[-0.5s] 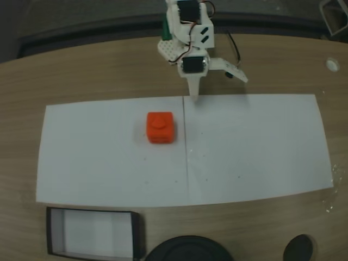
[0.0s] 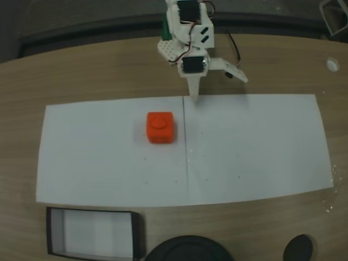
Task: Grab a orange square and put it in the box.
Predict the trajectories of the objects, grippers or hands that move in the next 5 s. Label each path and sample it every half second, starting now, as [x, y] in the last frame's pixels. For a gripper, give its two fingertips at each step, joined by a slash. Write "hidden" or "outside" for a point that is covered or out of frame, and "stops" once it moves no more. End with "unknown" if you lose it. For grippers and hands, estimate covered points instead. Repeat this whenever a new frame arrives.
orange block: [160, 127] [160, 127] [160, 127] [160, 127] [160, 127] [142, 165] [119, 212] [95, 227] [90, 225] [73, 223] [73, 223]
gripper: [197, 111]/[197, 111] [171, 116]/[178, 115] [162, 100]/[171, 93] [155, 126]/[167, 100] [157, 136]/[166, 111] [150, 146]/[157, 129] [112, 212]/[125, 200] [76, 238]/[88, 226] [76, 233]/[96, 213] [78, 68]/[85, 72] outside

